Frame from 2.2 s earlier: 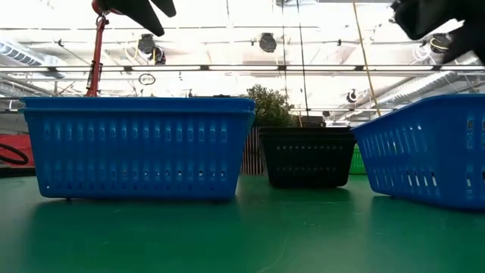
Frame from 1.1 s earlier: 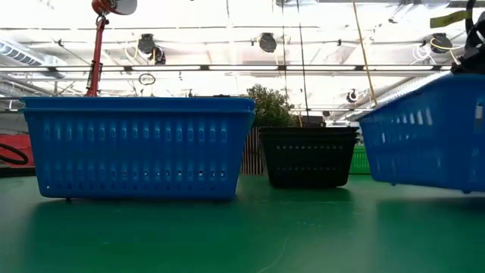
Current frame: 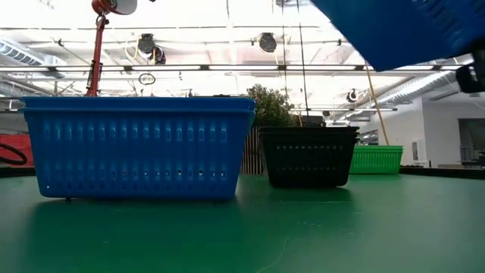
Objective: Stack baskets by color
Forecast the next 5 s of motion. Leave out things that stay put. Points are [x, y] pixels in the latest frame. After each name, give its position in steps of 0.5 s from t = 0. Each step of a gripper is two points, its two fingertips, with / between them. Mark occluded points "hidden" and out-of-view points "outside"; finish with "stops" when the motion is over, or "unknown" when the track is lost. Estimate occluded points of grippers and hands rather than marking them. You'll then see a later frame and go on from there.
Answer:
blue plastic basket: [409, 15] [366, 28] [331, 40] [326, 47] [330, 30] [277, 2] [236, 3] [195, 5] [164, 25] [139, 55] [149, 70]
robot's left gripper: outside outside [276, 13]/outside [283, 11]/[286, 9] [273, 7]/[275, 5] outside outside outside [113, 28]/[114, 28] [83, 55]/[87, 52] [94, 70]/[98, 67]
robot's right gripper: [414, 44]/[414, 44] [370, 66]/[370, 66] [355, 69]/[356, 70] [354, 57]/[357, 64] [359, 10]/[367, 47] outside/[369, 10] outside outside outside outside outside

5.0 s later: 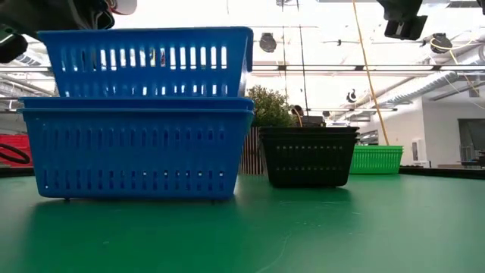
blue plastic basket: [149, 70] [143, 119] [148, 120] [152, 121] [156, 116] [170, 90] [163, 58] [166, 70] [162, 133] stops
stack of two blue baskets: [137, 147] [137, 147] [144, 147] [149, 147] [153, 147] [167, 148] [167, 148] [167, 148] [162, 148] stops
robot's left gripper: [94, 70]/[98, 67] [82, 81]/[103, 68] [89, 75]/[91, 73] [92, 47]/[93, 46] [90, 93]/[126, 69] [110, 86]/[114, 84] [105, 63]/[106, 62] [110, 70]/[115, 68] [94, 91]/[117, 80] outside outside

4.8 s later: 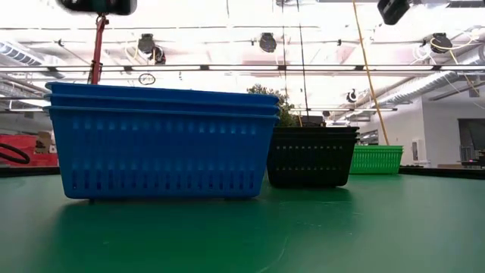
robot's left gripper: outside [114, 61]/[114, 61] [87, 98]/[87, 97] outside outside [159, 57]/[159, 56] [151, 84]/[151, 84] [138, 91]/[138, 90] [125, 88]/[125, 88] [119, 49]/[119, 49] [116, 46]/[116, 46]
robot's right gripper: outside outside outside outside [372, 2]/[372, 2] [376, 46]/[376, 46] [383, 68]/[383, 68] [385, 49]/[385, 49] [391, 39]/[391, 39] [394, 34]/[394, 34] [397, 48]/[397, 48]

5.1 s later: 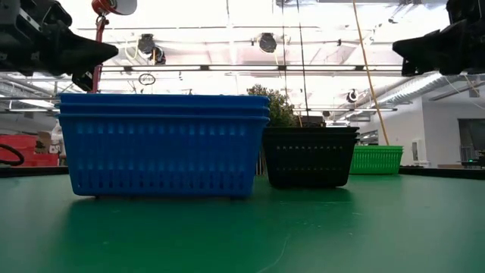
robot's left gripper: [116, 48]/[116, 48] [118, 50]/[118, 50] [116, 52]/[116, 52] [117, 54]/[117, 54] [115, 59]/[114, 58] stops
robot's right gripper: [397, 51]/[397, 51] [387, 62]/[387, 62] [384, 67]/[384, 67] stops

